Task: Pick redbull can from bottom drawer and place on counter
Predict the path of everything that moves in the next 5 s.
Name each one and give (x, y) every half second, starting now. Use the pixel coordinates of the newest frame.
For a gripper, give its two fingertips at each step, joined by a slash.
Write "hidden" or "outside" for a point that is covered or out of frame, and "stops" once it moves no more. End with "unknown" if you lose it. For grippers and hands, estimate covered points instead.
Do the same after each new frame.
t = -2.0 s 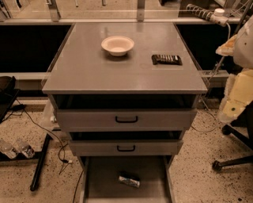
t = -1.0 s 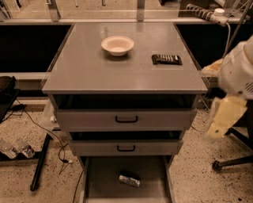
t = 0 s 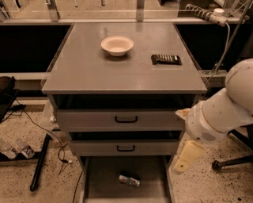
robot gripper: (176, 113)/(175, 172) (170, 128)/(167, 182) (165, 143)/(159, 191) (162, 153)/(153, 196) (163, 152)/(152, 193) (164, 151)/(151, 190) (163, 155)/(151, 192) (158, 163)/(148, 198) (155, 169)/(146, 201) (152, 168)/(144, 201) (147, 167)/(138, 200)

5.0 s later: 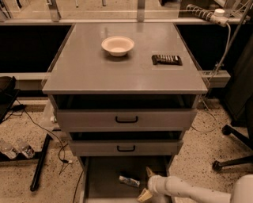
blue and silver Red Bull can: (129, 182) (129, 182) (129, 182) (129, 181) (129, 181) (130, 180) (132, 180) (139, 180) (147, 177) (153, 172) (155, 170)
robot gripper: (147, 167)/(138, 200) (142, 166)/(133, 199) (138, 166)/(130, 198) (135, 171)/(129, 190) (133, 173)/(129, 186) (133, 173)/(129, 185) (135, 173)/(132, 185) (143, 173)/(139, 186) (151, 170)/(148, 184) (157, 165)/(153, 180) (158, 163)/(155, 179)

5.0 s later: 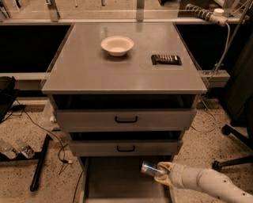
blue and silver Red Bull can: (155, 170) (154, 164) (151, 155) (159, 134) (166, 122) (169, 112) (166, 96) (162, 79) (149, 64) (138, 56) (136, 59)
robot gripper: (158, 163)/(155, 179) (159, 157)/(155, 174) (155, 145)/(153, 165) (162, 124)/(161, 145) (169, 112)/(167, 133) (172, 101)/(170, 123) (169, 84)/(168, 106) (165, 67)/(164, 88) (153, 54)/(153, 72) (144, 47)/(141, 64) (142, 50)/(139, 67)

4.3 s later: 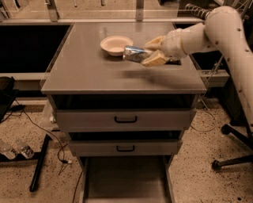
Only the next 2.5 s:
blue and silver Red Bull can: (139, 55) (137, 58) (134, 61) (133, 63) (133, 61) (137, 61)
robot gripper: (144, 46)/(142, 63) (143, 49)/(139, 66) (141, 52)/(137, 69) (140, 54)/(135, 71) (140, 53)/(135, 69) (145, 45)/(136, 77)

